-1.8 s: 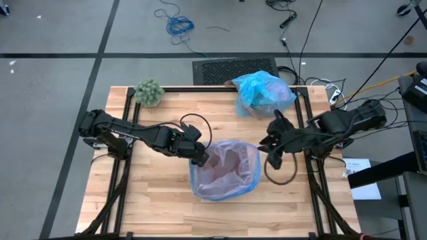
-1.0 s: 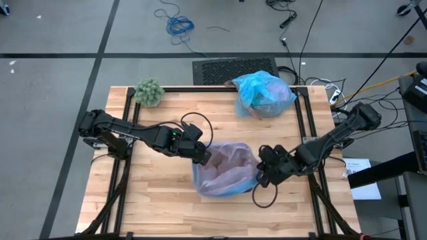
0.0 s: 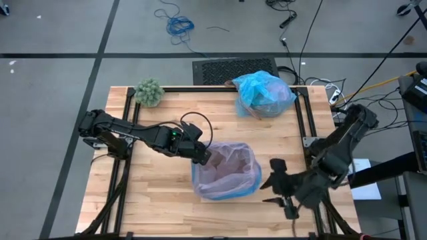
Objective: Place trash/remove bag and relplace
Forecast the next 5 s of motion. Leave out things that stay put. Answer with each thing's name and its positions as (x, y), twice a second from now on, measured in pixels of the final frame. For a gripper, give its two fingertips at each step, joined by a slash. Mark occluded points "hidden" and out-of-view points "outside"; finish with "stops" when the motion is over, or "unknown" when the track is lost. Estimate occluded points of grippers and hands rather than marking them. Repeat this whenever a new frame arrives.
blue trash bin: (225, 171) (225, 171) (225, 171) (225, 171) (225, 172) (225, 174) (226, 176) (228, 181) (230, 185) (230, 188) (230, 189)
translucent purple trash bag: (225, 169) (223, 170) (225, 170) (224, 170) (225, 171) (225, 173) (226, 177) (227, 184) (229, 189) (229, 191) (229, 193)
robot's left gripper: (200, 144)/(200, 144) (200, 144)/(200, 144) (200, 144)/(200, 144) (200, 143)/(200, 143) (201, 144)/(201, 144) (203, 145)/(203, 145) (204, 153)/(204, 153) (205, 155)/(205, 155) (213, 159)/(215, 162) (211, 158)/(215, 162) (208, 161)/(212, 165)
robot's right gripper: (262, 199)/(260, 188) (256, 187)/(256, 185) (255, 195)/(255, 195) (256, 194)/(256, 188) (251, 186)/(252, 183) (254, 194)/(254, 193) (251, 198)/(251, 198) (250, 199)/(250, 199) (251, 209)/(252, 203) (255, 215)/(256, 203) (264, 226)/(266, 215)

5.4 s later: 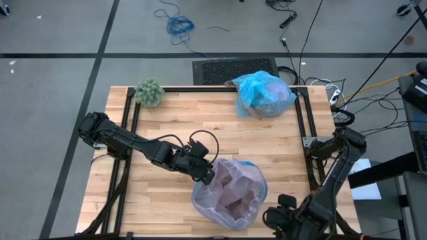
blue trash bin: (230, 190) (230, 190) (229, 192) (228, 196) (231, 202) (230, 206) (237, 202) (238, 202) (234, 191) (229, 177) (220, 151)
translucent purple trash bag: (229, 194) (228, 194) (228, 195) (227, 200) (231, 206) (231, 210) (238, 205) (240, 205) (235, 194) (229, 179) (219, 152)
robot's left gripper: (209, 163)/(213, 166) (211, 168)/(214, 171) (212, 171)/(213, 171) (211, 175)/(211, 175) (209, 175)/(209, 175) (209, 185)/(209, 185) (209, 180)/(212, 184) (209, 180)/(212, 186) (213, 175)/(216, 181) (213, 175)/(215, 181) (207, 151)/(209, 155)
robot's right gripper: (274, 234)/(274, 222) (276, 209)/(276, 205) (255, 163)/(255, 163) (248, 180)/(248, 180) (246, 183)/(246, 183) (248, 179)/(248, 179) (254, 171)/(257, 163) (255, 178)/(255, 166) (251, 185)/(251, 177) (242, 162)/(242, 162) (232, 132)/(232, 132)

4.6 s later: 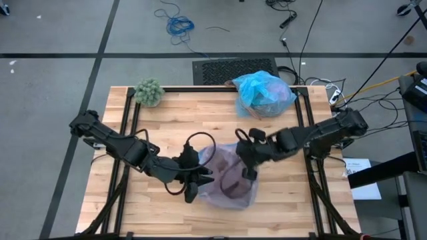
blue trash bin: (228, 174) (218, 146) (216, 144) (216, 147) (216, 147) (216, 146) (216, 146) (213, 146) (211, 147) stops
translucent purple trash bag: (228, 176) (217, 146) (215, 144) (215, 147) (214, 146) (215, 146) (215, 146) (213, 147) (211, 147) stops
robot's left gripper: (213, 174)/(214, 181) (208, 143)/(210, 146) (217, 132)/(219, 135) (218, 138)/(220, 141) (216, 148)/(216, 148) (221, 155)/(221, 155) (218, 155)/(218, 155) (214, 157)/(214, 157) (217, 150)/(217, 150) (216, 153)/(216, 153) (215, 159)/(215, 159)
robot's right gripper: (240, 156)/(240, 156) (231, 128)/(231, 128) (230, 126)/(230, 126) (230, 128)/(230, 128) (230, 128)/(230, 128) (234, 129)/(234, 129) (234, 130)/(234, 130) (234, 132)/(234, 132) stops

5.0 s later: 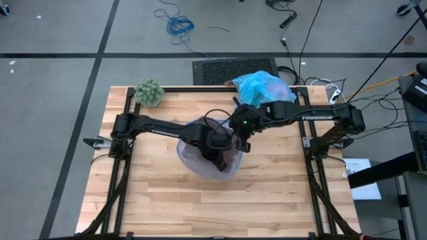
blue trash bin: (209, 148) (209, 147) (209, 147) (209, 146) (207, 145) (208, 148) (210, 150) (211, 153) stops
translucent purple trash bag: (209, 149) (209, 148) (209, 147) (208, 146) (206, 144) (208, 147) (209, 151) (211, 154) stops
robot's left gripper: (215, 159)/(215, 159) (216, 154)/(217, 157) (212, 151)/(216, 158) (211, 153)/(215, 159) (207, 150)/(211, 157) (210, 143)/(213, 149) (177, 154)/(182, 159) (175, 175)/(178, 177) (177, 180)/(179, 180) (182, 173)/(186, 173) (187, 168)/(187, 168)

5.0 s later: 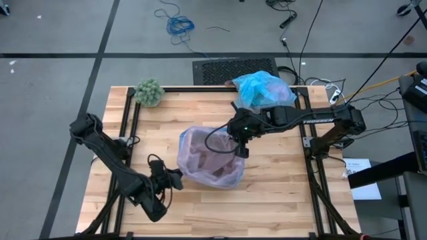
robot's left gripper: (187, 168)/(187, 168) (190, 173)/(190, 173) (192, 179)/(192, 179) (192, 179)/(192, 179) (192, 179)/(192, 179) (190, 180)/(190, 180) (190, 178)/(190, 178) (189, 178)/(189, 178) (189, 178)/(189, 178) (189, 177)/(189, 177) (190, 181)/(190, 181)
robot's right gripper: (229, 137)/(229, 137) (228, 137)/(228, 137) (227, 136)/(227, 135) (231, 122)/(234, 113) (244, 134)/(247, 130) (242, 139)/(245, 136) (241, 142)/(241, 142) (249, 142)/(251, 141) (239, 148)/(241, 145) (238, 150)/(238, 150) (240, 150)/(240, 150)

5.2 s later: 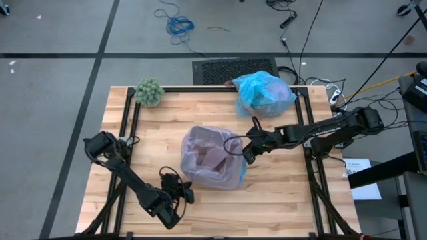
blue trash bin: (215, 158) (214, 158) (214, 158) (228, 144) (239, 132) (237, 131) (231, 133) stops
translucent purple trash bag: (213, 157) (212, 157) (212, 157) (227, 141) (239, 128) (237, 127) (231, 130) stops
robot's left gripper: (191, 183)/(191, 183) (192, 182)/(192, 182) (193, 182)/(193, 182) (211, 176)/(211, 176) (224, 176)/(224, 176) (207, 165)/(207, 165) (195, 158)/(195, 158) (181, 146)/(181, 146) (179, 134)/(179, 134) (173, 121)/(173, 121) (168, 123)/(168, 123)
robot's right gripper: (242, 150)/(242, 150) (242, 151)/(245, 148) (249, 148)/(253, 141) (253, 148)/(253, 148) (254, 140)/(254, 140) (272, 115)/(272, 115) (255, 125)/(255, 125) (266, 141)/(266, 141) (272, 138)/(272, 138) (268, 135)/(268, 135) (268, 130)/(268, 130)

